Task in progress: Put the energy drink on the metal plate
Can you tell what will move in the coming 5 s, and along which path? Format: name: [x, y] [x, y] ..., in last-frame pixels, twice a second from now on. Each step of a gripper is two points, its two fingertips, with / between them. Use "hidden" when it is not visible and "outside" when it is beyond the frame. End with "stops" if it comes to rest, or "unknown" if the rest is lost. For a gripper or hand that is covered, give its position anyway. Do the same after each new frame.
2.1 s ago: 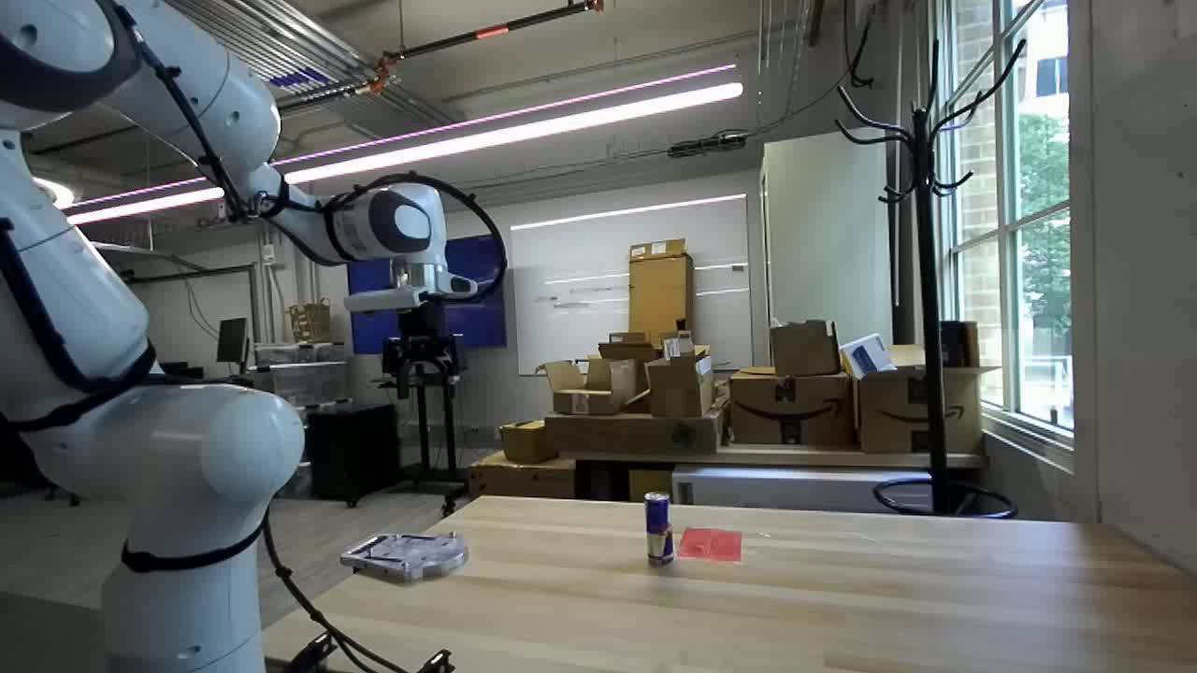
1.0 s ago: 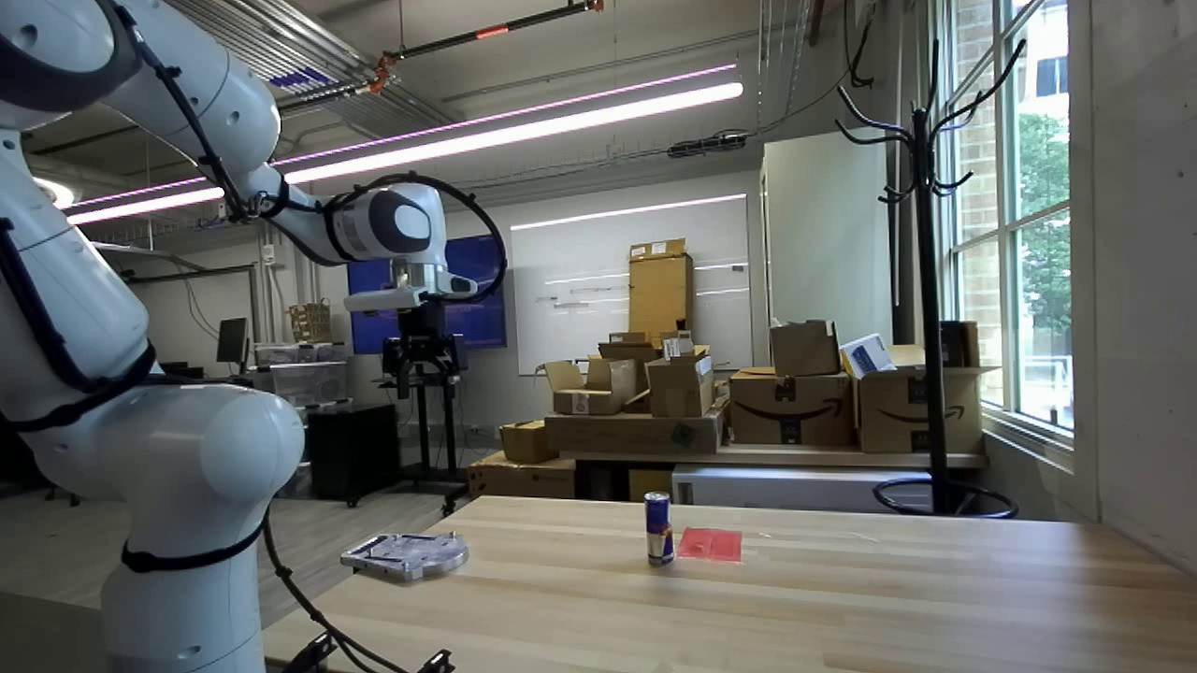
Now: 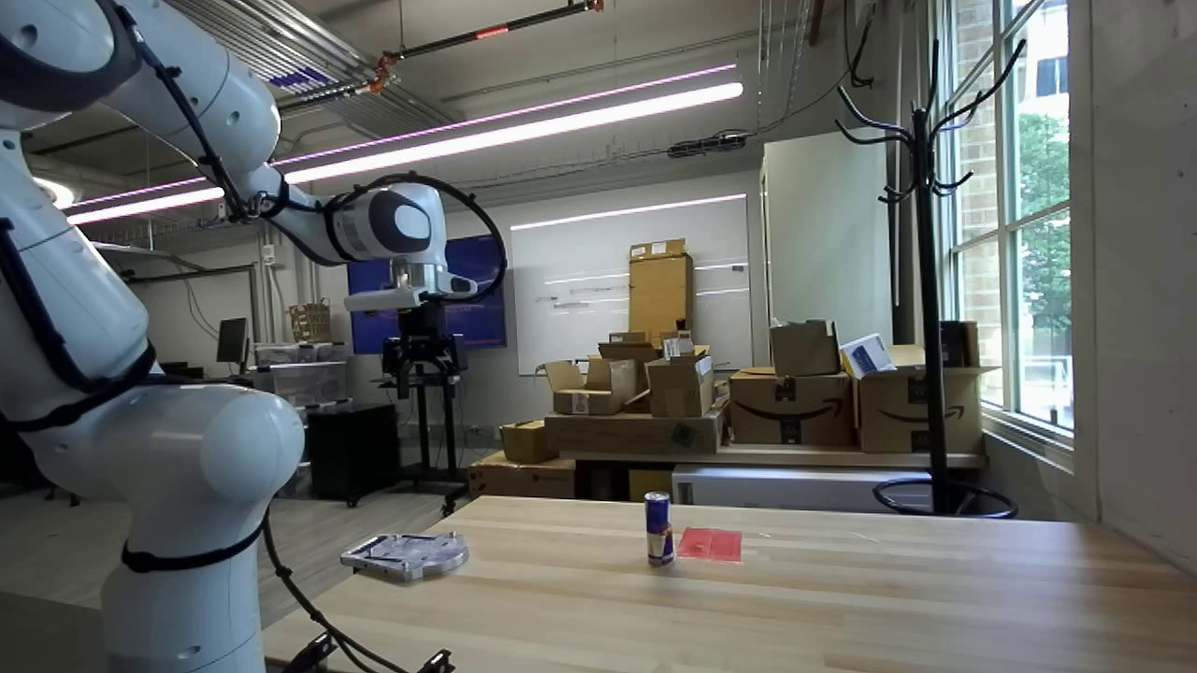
gripper: [450, 399]/[406, 400] [450, 399]/[406, 400] [450, 399]/[406, 400] [451, 399]/[406, 400] [484, 396]/[442, 398] [548, 415]/[510, 415] [607, 444]/[572, 442] [636, 477]/[603, 470] [649, 480]/[617, 476] [660, 489]/[626, 485] [671, 503]/[637, 498]

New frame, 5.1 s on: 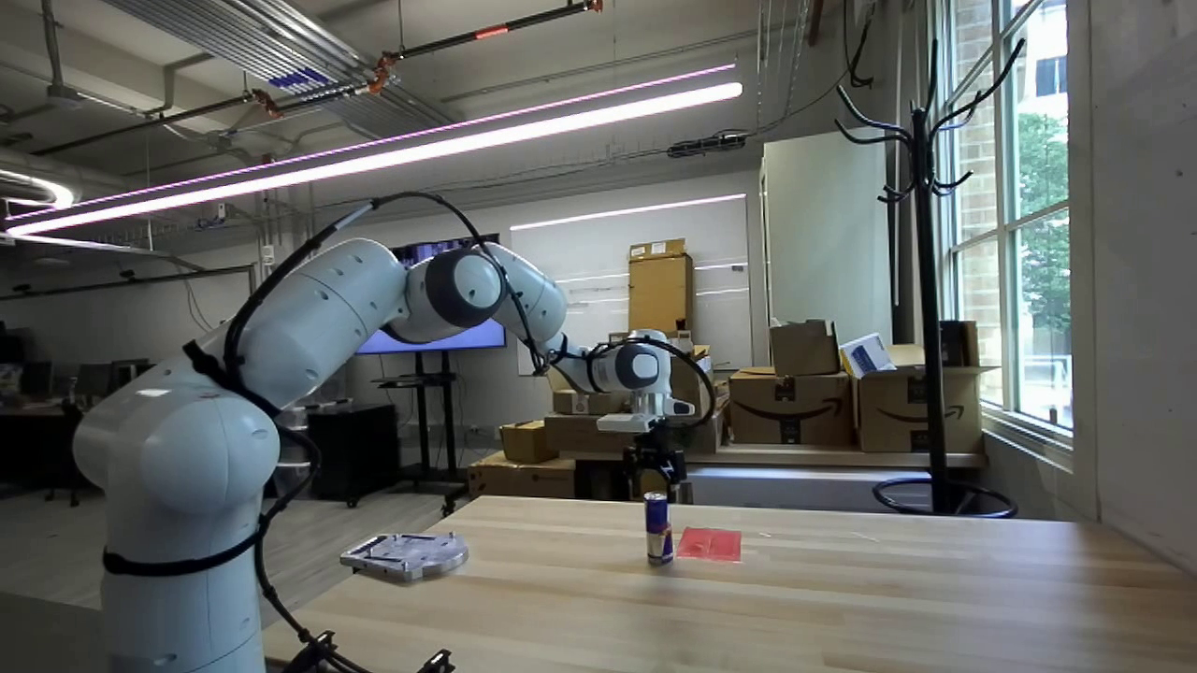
blue and silver energy drink can: [658, 527] [658, 527] [660, 527] [651, 503] [597, 471] [501, 465] [430, 476] [412, 500] [413, 514] stops
gripper: [672, 504]/[638, 499] [674, 509]/[640, 504] [669, 518]/[648, 515] [667, 503]/[646, 500] [614, 445]/[593, 445] [515, 445]/[492, 447] [433, 459]/[409, 463] [424, 485]/[399, 489] [429, 501]/[403, 504] [432, 500]/[399, 505] [440, 479]/[400, 485]

